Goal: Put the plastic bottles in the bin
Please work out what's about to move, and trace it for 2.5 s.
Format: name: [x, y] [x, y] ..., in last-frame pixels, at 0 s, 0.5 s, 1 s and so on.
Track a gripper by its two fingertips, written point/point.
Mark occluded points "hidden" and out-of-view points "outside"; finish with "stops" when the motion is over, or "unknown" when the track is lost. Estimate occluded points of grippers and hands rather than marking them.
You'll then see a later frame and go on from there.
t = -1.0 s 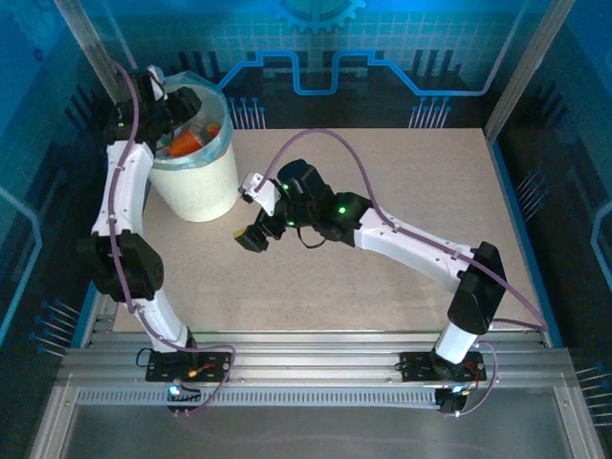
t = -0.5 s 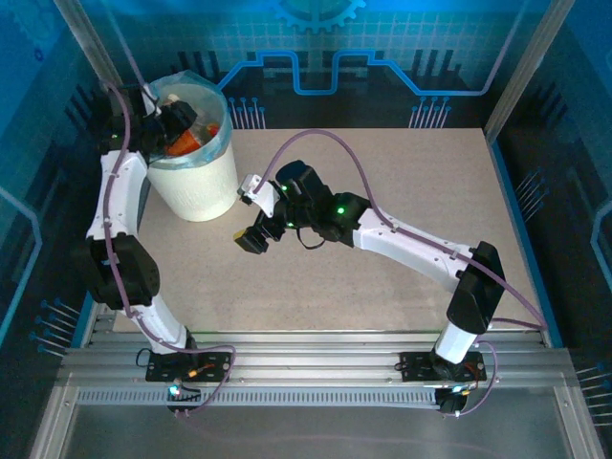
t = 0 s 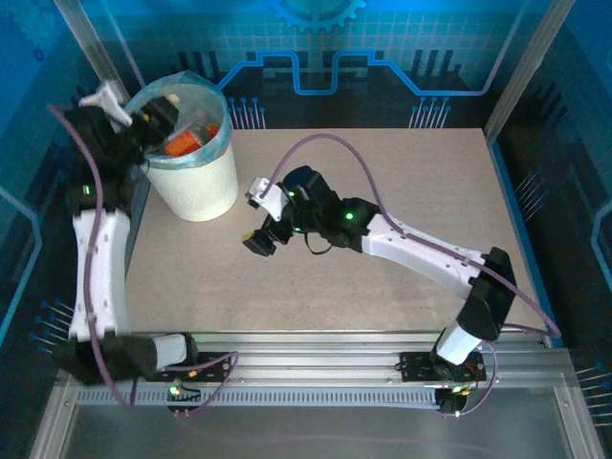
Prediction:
robot's left gripper: [158, 115]/[172, 102] [189, 222]/[214, 219] [180, 229]/[208, 223] [190, 217]/[220, 214] [199, 213]/[229, 213] [203, 215]/[232, 216]
robot's right gripper: [247, 236]/[265, 202] [371, 207]/[406, 194] [399, 230]/[430, 226] [392, 216]/[422, 210] stops

